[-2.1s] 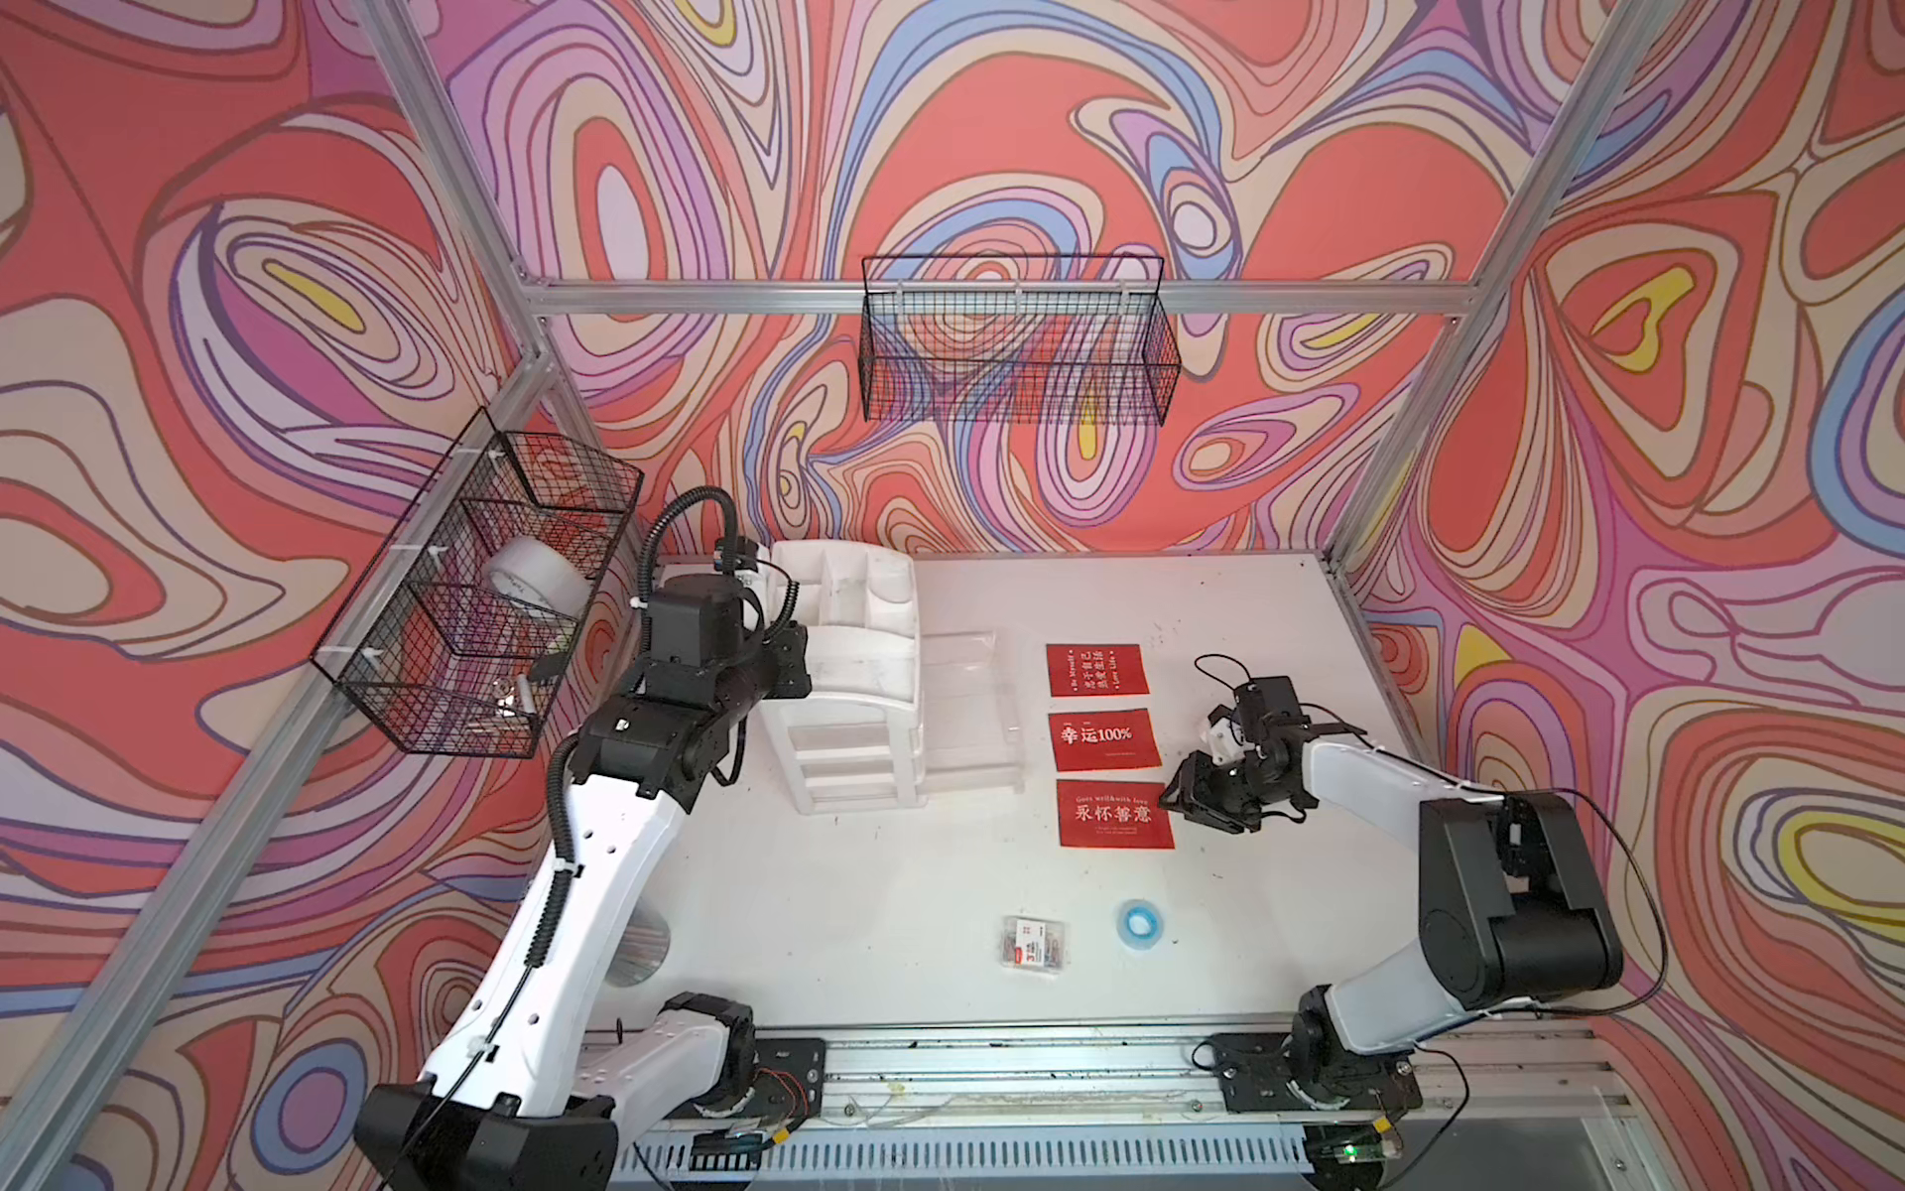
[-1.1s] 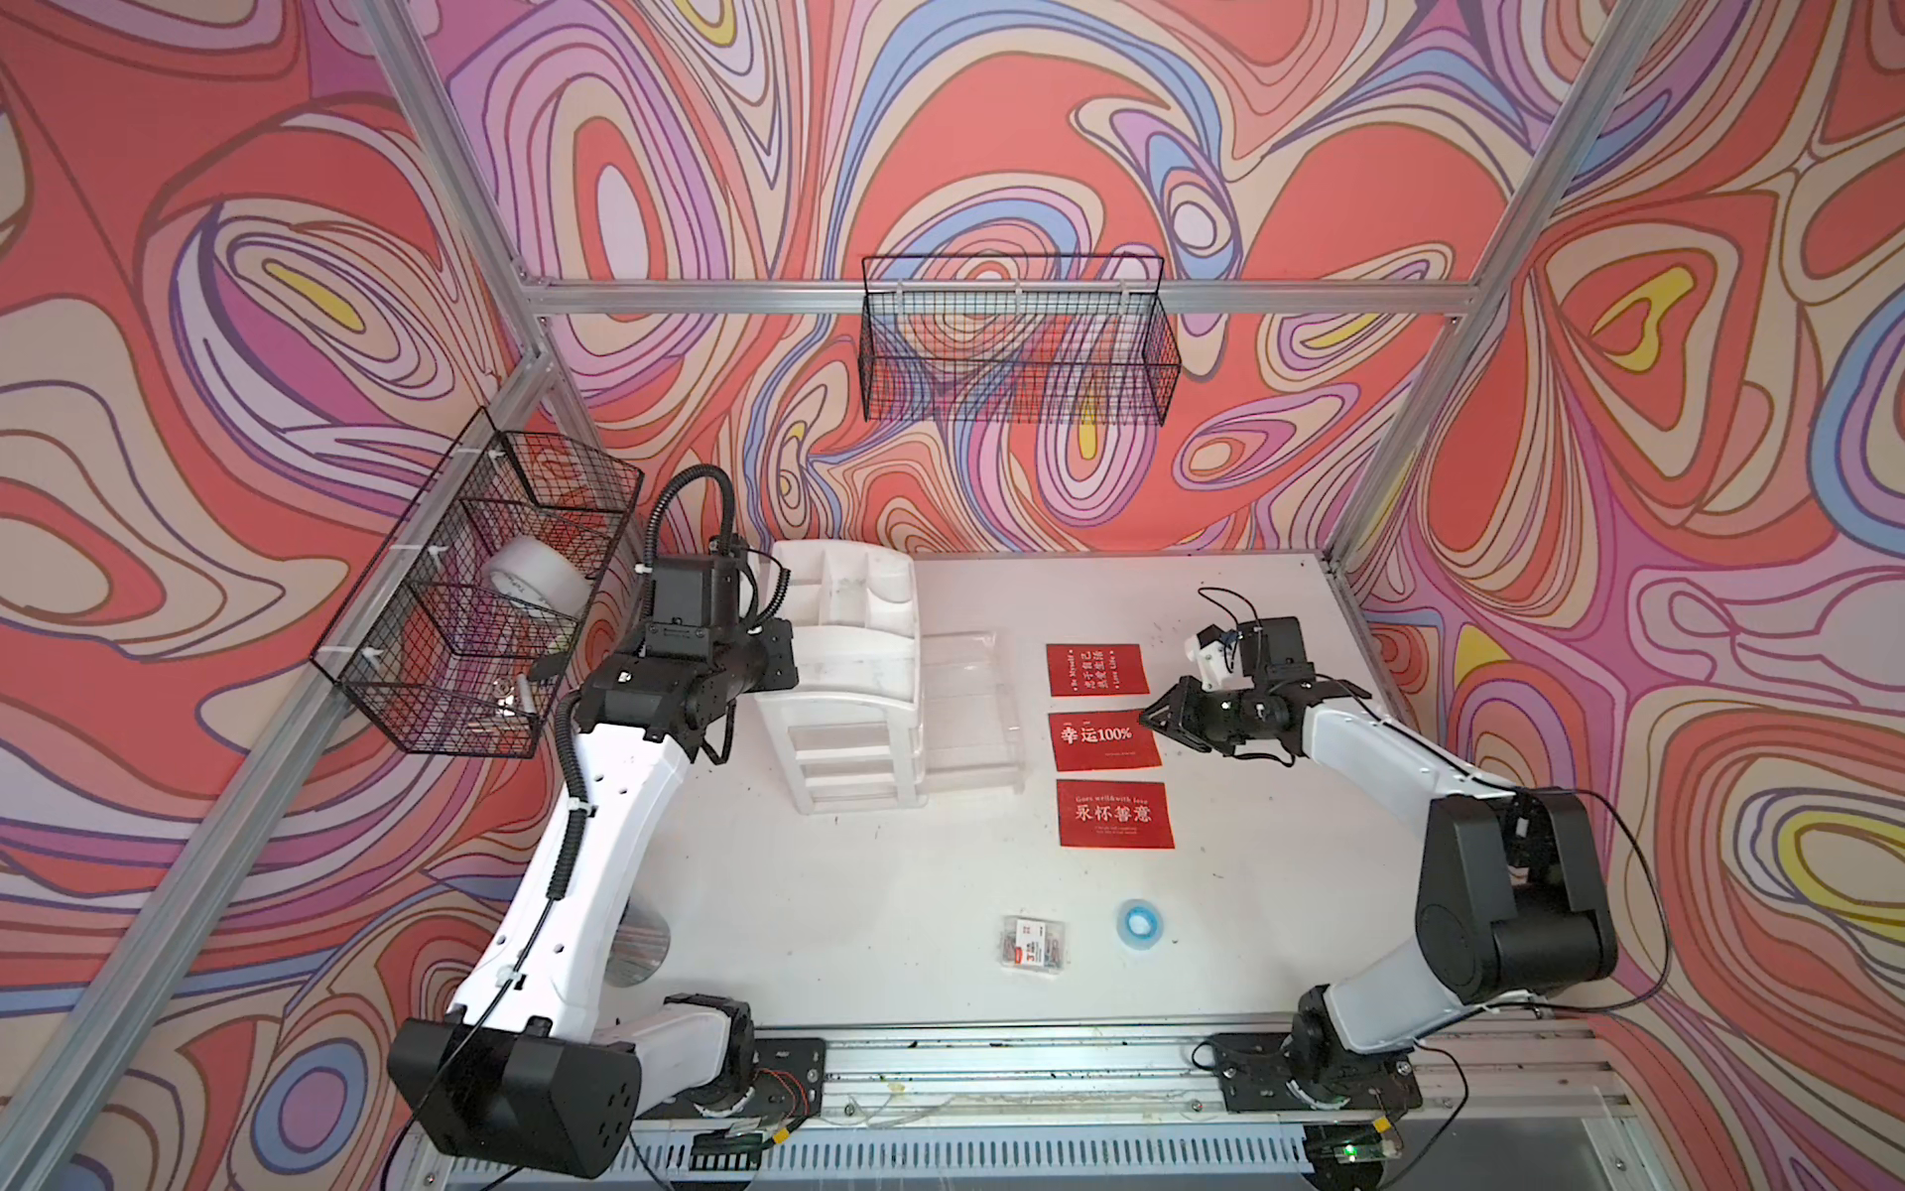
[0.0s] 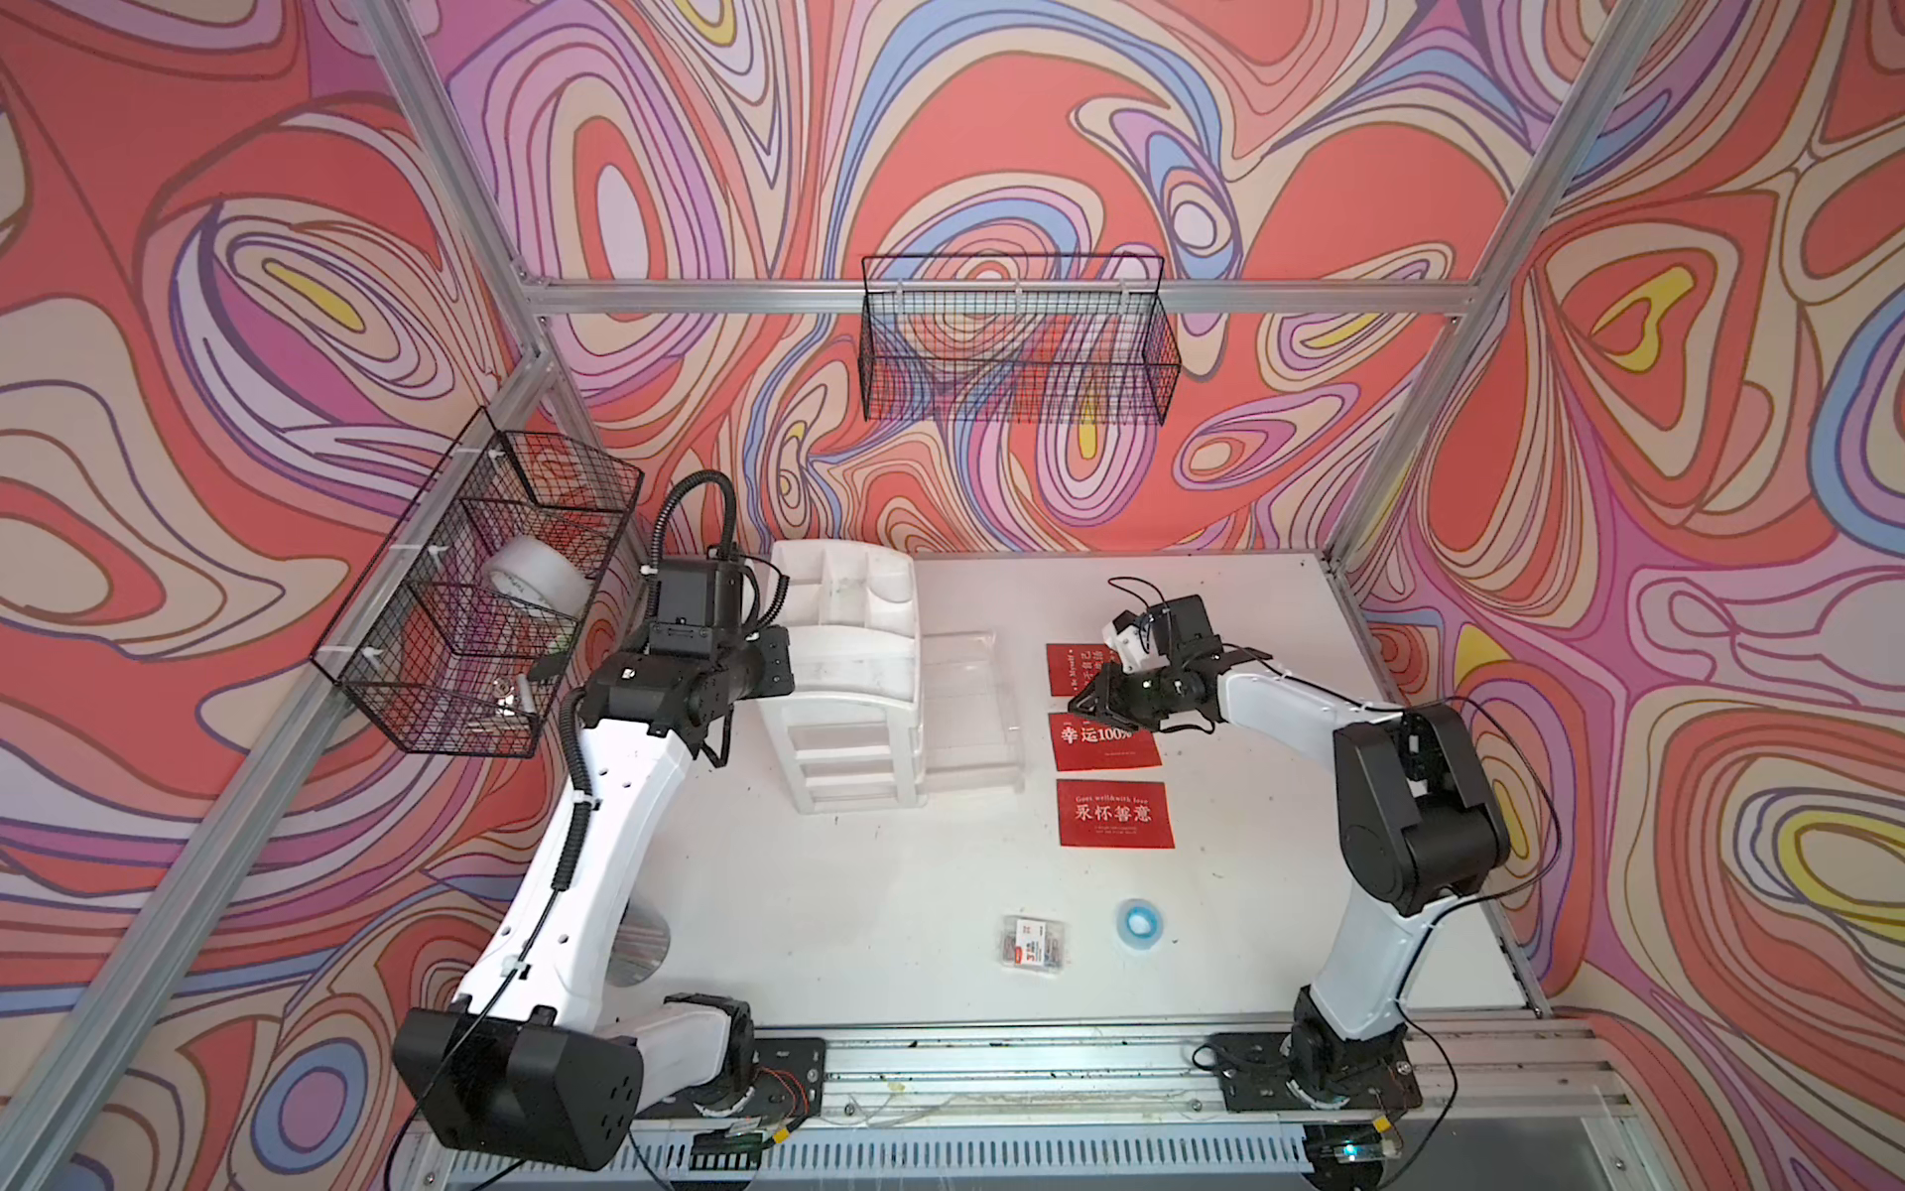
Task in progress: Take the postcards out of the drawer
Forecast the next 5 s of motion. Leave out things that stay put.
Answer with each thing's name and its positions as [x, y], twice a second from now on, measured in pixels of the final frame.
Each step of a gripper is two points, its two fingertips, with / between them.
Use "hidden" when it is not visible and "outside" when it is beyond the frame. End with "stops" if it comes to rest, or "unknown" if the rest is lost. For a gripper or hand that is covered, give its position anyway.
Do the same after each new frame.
white drawer organizer: [848, 673] [848, 673] [848, 673] [856, 671] [880, 659] [919, 643] [942, 634] stops
clear plastic drawer: [964, 712] [964, 712] [957, 714] [941, 715] [927, 708] [928, 696] [945, 684] stops
robot's left gripper: [761, 653]/[773, 651] [763, 655]/[772, 654] [765, 655]/[772, 654] [773, 652]/[780, 651] [800, 642]/[805, 641] [851, 618]/[857, 616] [880, 605]/[885, 603] [884, 606]/[890, 604] [885, 615]/[900, 611] [877, 612]/[903, 608] [819, 593]/[860, 589]
robot's right gripper: [1069, 708]/[1078, 712] [1046, 710]/[1055, 714] [1015, 715]/[1024, 717] [989, 719]/[997, 722] [979, 701]/[987, 704] [986, 684]/[994, 687] [1007, 664]/[1016, 668] [1009, 656]/[1018, 659] [1010, 655]/[1018, 659] [1020, 649]/[1030, 653] [1050, 635]/[1068, 641]

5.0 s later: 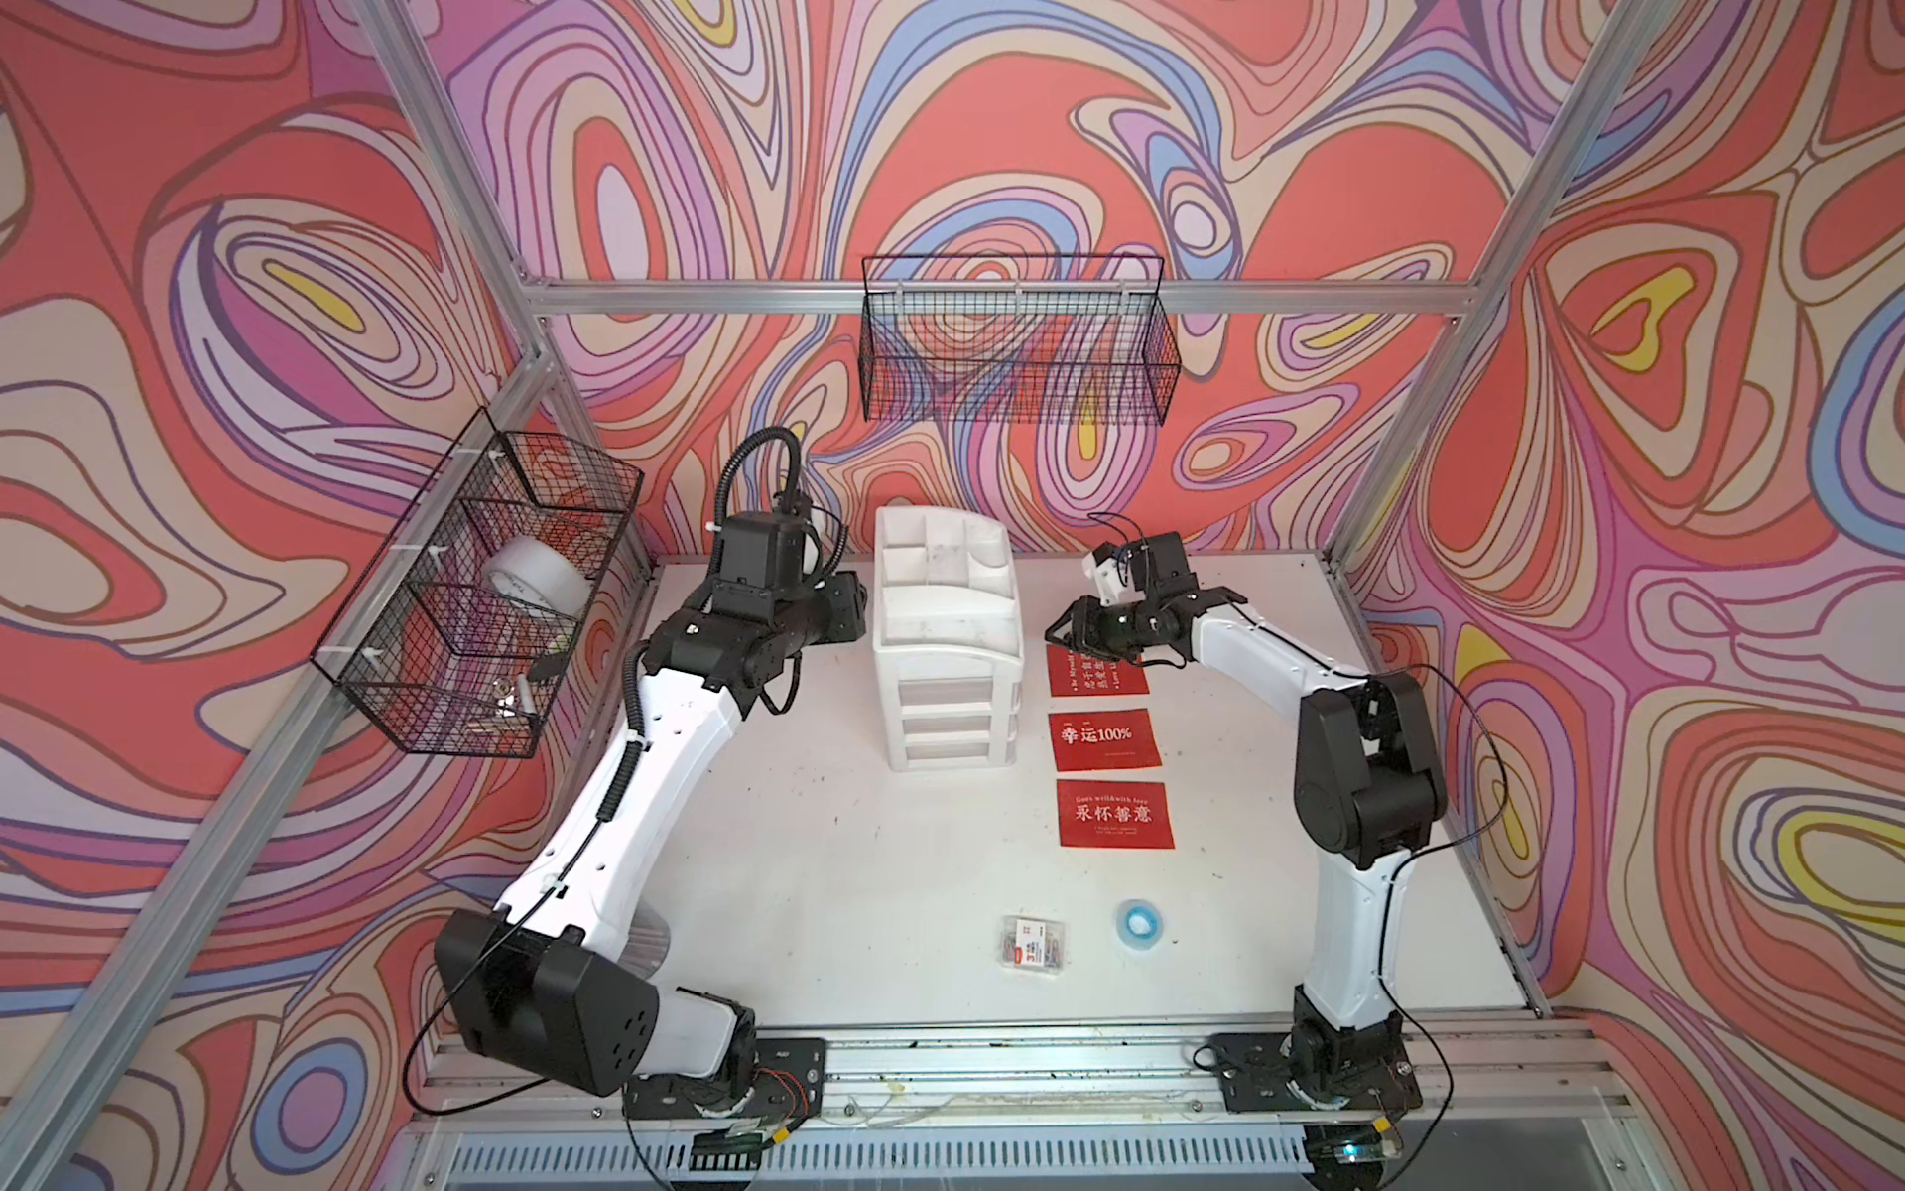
robot's left gripper: [825, 595]/[864, 591] [738, 577]/[803, 573] [704, 583]/[798, 582] [680, 590]/[774, 585] [700, 698]/[780, 689] [712, 726]/[785, 718] [725, 722]/[797, 718] stops
robot's right gripper: [1048, 635]/[1064, 640] [1107, 628]/[1144, 635] [1183, 610]/[1247, 624] [1240, 610]/[1306, 632] [1268, 651]/[1332, 680] [1269, 682]/[1333, 708] [1253, 693]/[1315, 713] [1241, 685]/[1301, 696] [1212, 690]/[1272, 690] stops

